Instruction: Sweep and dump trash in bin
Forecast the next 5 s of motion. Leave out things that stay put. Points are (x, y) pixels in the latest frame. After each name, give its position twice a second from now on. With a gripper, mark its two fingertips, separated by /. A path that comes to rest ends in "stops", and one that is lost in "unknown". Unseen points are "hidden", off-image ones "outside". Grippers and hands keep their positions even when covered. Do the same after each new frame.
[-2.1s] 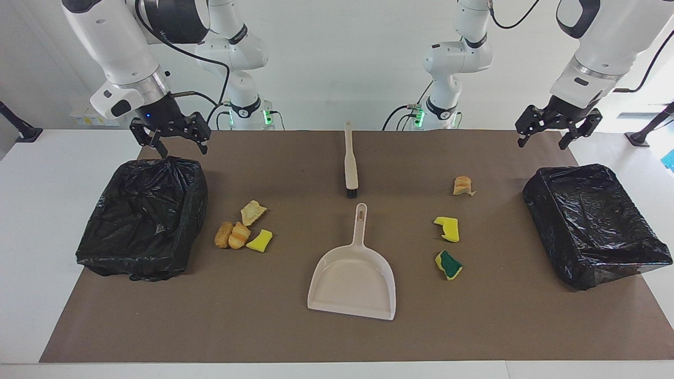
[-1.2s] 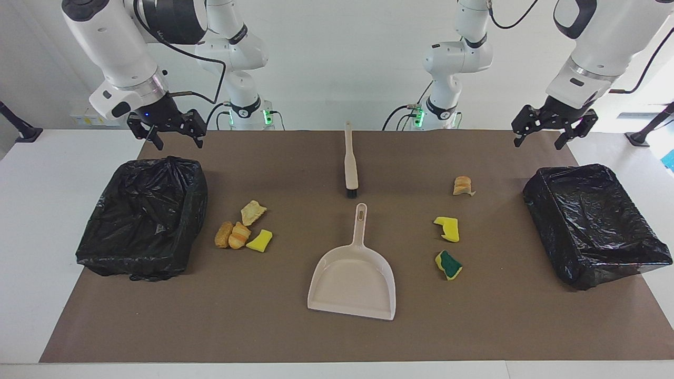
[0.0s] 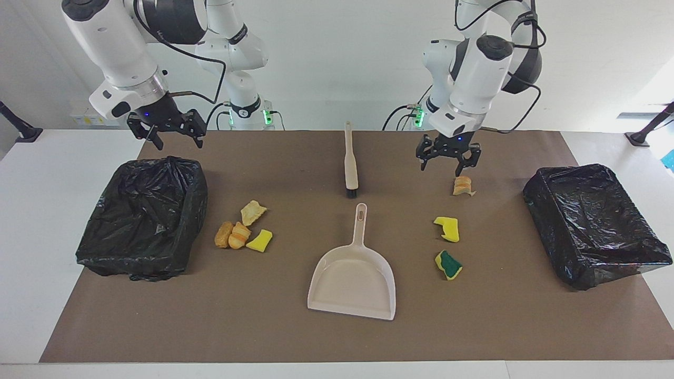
beige hand brush: (351, 163) (351, 163) (351, 163) (351, 163) (351, 163) (351, 163) (351, 164) (373, 169) (421, 179) (481, 203) (495, 227)
robot's left gripper: (423, 170)/(454, 175) (387, 169)/(415, 174) (352, 152)/(378, 156) (338, 141)/(362, 145) (338, 141)/(357, 144) (339, 142)/(356, 144) (344, 144)/(351, 145) (358, 147)/(365, 147) (405, 154)/(412, 153) (469, 178)/(477, 177) (499, 196)/(508, 197)
robot's right gripper: (162, 147)/(199, 146) (162, 147)/(199, 146) (162, 147)/(199, 146) (162, 147)/(199, 146) (162, 147)/(199, 146) (163, 145)/(199, 144) (209, 150)/(246, 148) (270, 181)/(303, 182) (311, 199)/(343, 202) (337, 214)/(368, 217) (346, 220)/(373, 222)

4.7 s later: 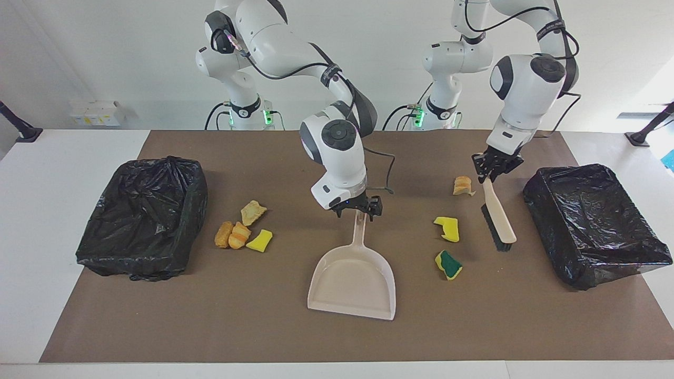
beige hand brush: (496, 211) (495, 234) (483, 240) (484, 253) (471, 270) (464, 250) (456, 225) (465, 204) (496, 198) (509, 187) (490, 170)
beige dustpan: (354, 273) (354, 273) (354, 273) (356, 255) (350, 230) (353, 216) (356, 209) (357, 210) (360, 211) (361, 203) (366, 191)
green and yellow sponge: (449, 264) (449, 264) (448, 264) (447, 263) (446, 261) (439, 240) (431, 215) (427, 202) stops
notched yellow sponge: (448, 227) (448, 227) (448, 227) (448, 227) (448, 227) (446, 218) (443, 201) (441, 187) stops
robot's left gripper: (482, 182)/(490, 182) (497, 206)/(506, 207) (492, 218)/(500, 222) (503, 223)/(512, 228) (489, 253)/(496, 259) (487, 237)/(491, 244) (475, 203)/(479, 210) (489, 184)/(495, 189) (500, 173)/(509, 175) (507, 161)/(515, 159) (475, 145)/(482, 143)
robot's right gripper: (341, 216)/(370, 219) (346, 223)/(373, 226) (353, 229)/(366, 231) (351, 221)/(362, 221) (321, 188)/(330, 184) (313, 184)/(320, 177) (317, 183)/(323, 176) (318, 185)/(324, 178) (320, 189)/(326, 181) (323, 187)/(325, 179) (327, 186)/(328, 178)

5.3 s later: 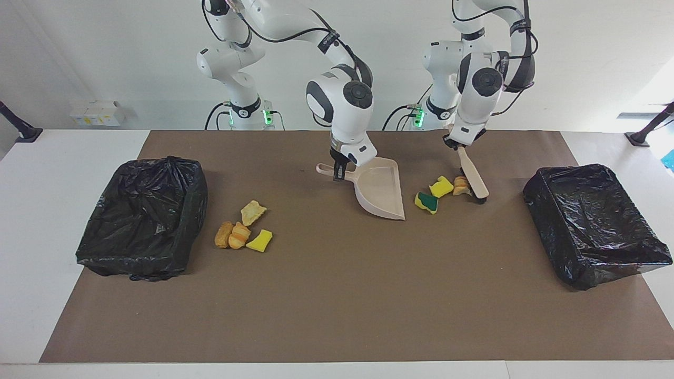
beige hand brush: (470, 169) (452, 175) (424, 177) (396, 179) (414, 183) (437, 188) (439, 189) (397, 176) (370, 165) stops
beige dustpan: (374, 186) (374, 186) (374, 187) (375, 187) (375, 187) (366, 200) (354, 212) (304, 221) (290, 224) (252, 219) (183, 201)
green and yellow sponge: (427, 202) (417, 207) (396, 203) (375, 198) (374, 199) (360, 211) (344, 223) (292, 234) (279, 237) (243, 233) (174, 214)
notched yellow sponge: (441, 186) (428, 190) (399, 186) (369, 181) (368, 182) (359, 192) (346, 202) (295, 211) (282, 214) (246, 211) (178, 192)
torn bread piece: (461, 185) (446, 192) (415, 190) (384, 189) (381, 190) (374, 204) (360, 216) (311, 225) (299, 228) (263, 223) (196, 205)
robot's left gripper: (448, 151)/(454, 149) (419, 161)/(426, 160) (395, 159)/(401, 160) (387, 155)/(394, 155) (408, 163)/(416, 162) (423, 165)/(430, 163) (423, 165)/(431, 163) (380, 155)/(387, 155) (358, 145)/(365, 144) (357, 145)/(364, 145) (354, 150)/(374, 148)
robot's right gripper: (337, 180)/(337, 172) (337, 181)/(338, 173) (337, 181)/(338, 173) (337, 181)/(338, 173) (337, 181)/(338, 173) (327, 186)/(330, 178) (298, 197)/(303, 189) (252, 203)/(257, 194) (248, 205)/(254, 197) (195, 212)/(200, 203) (115, 192)/(120, 182)

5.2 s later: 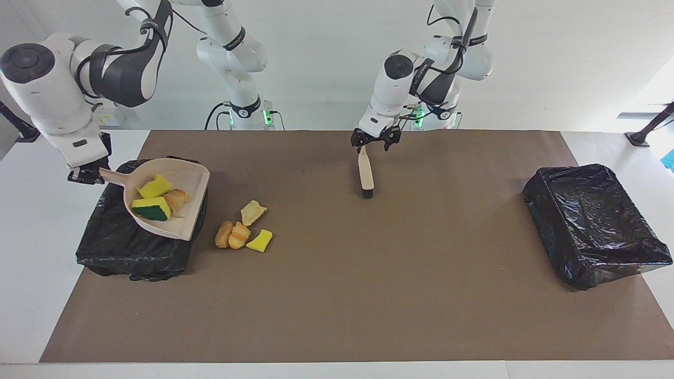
beige dustpan: (160, 195) (121, 184) (103, 177) (102, 174) (101, 169) (110, 168) (174, 187) (247, 213) (304, 231) (339, 242) (359, 250)
green and yellow sponge: (152, 208) (116, 198) (111, 195) (139, 205) (160, 217) stops
notched yellow sponge: (156, 186) (123, 175) (118, 172) (134, 176) (146, 185) (155, 195) stops
torn bread piece: (175, 199) (142, 190) (146, 191) (177, 199) (180, 198) (180, 198) hidden (180, 198) stops
robot's left gripper: (360, 153)/(386, 152) (406, 179)/(432, 178) (441, 196)/(471, 196) (486, 174)/(520, 174) (509, 152)/(544, 153) (510, 149)/(546, 152) (511, 148)/(546, 150) (507, 148)/(543, 151) (514, 148)/(549, 150) stops
robot's right gripper: (96, 180)/(102, 170) (44, 156)/(51, 147) (37, 157)/(42, 146) (42, 153)/(47, 142) (38, 148)/(43, 137) (66, 143)/(73, 133) (148, 148)/(160, 143) (224, 156)/(236, 154) (301, 185)/(311, 184) (342, 196)/(352, 196) (353, 209)/(362, 208)

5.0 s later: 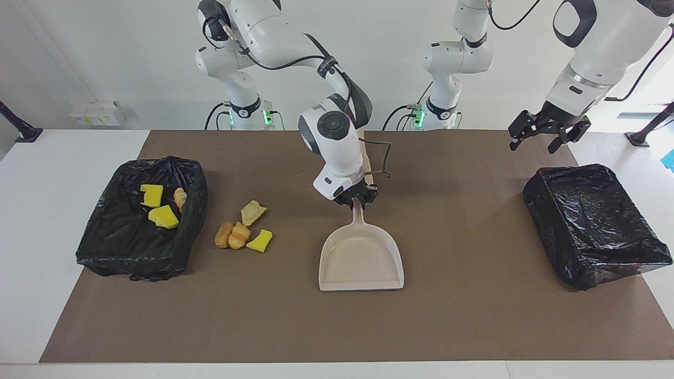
beige hand brush: (364, 164) (364, 164) (364, 164) (364, 164) (364, 164) (364, 164) (364, 164) (364, 164) (363, 163) (364, 164) (339, 166)
robot's right gripper: (353, 209)/(363, 208) (356, 211)/(365, 211) (357, 214)/(366, 213) (347, 210)/(375, 208) (331, 182)/(360, 181) (332, 177)/(361, 177) (346, 145)/(372, 144) (347, 137)/(370, 135) (354, 139)/(365, 138) (358, 140)/(365, 139) (336, 132)/(343, 132)

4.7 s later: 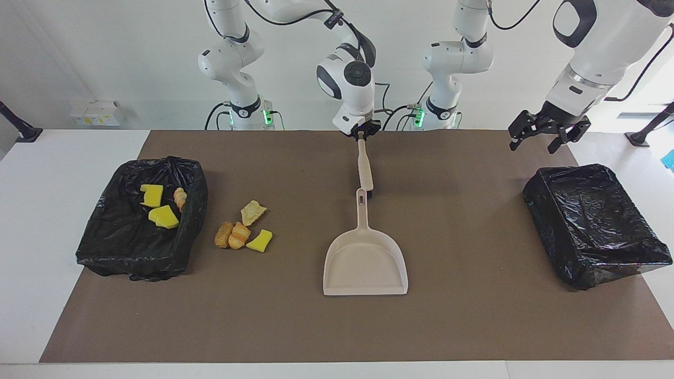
beige hand brush: (364, 164) (328, 167) (282, 174) (247, 181) (230, 187) (223, 194) (227, 200) (229, 200) (233, 200) stops
beige dustpan: (364, 255) (363, 259) (363, 259) (363, 259) (363, 259) (363, 259) (363, 259) (363, 259) (364, 257) (372, 248) (382, 231)
golden striped bread piece: (239, 236) (239, 236) (239, 236) (239, 236) (239, 236) (239, 236) (240, 236) (242, 236) (245, 236) (248, 238) (253, 242)
robot's left gripper: (514, 148)/(550, 150) (502, 146)/(538, 149) (438, 166)/(473, 170) (380, 210)/(412, 213) (344, 220)/(374, 220) (342, 224)/(370, 223) (343, 221)/(367, 220) (349, 217)/(362, 216) (360, 212)/(370, 213) (400, 196)/(409, 200) (418, 196)/(424, 203)
robot's right gripper: (355, 138)/(362, 137) (329, 134)/(336, 135) (292, 136)/(300, 137) (246, 148)/(254, 151) (231, 158)/(239, 161) (233, 165)/(241, 168) (238, 168)/(245, 171) (242, 167)/(249, 170) stops

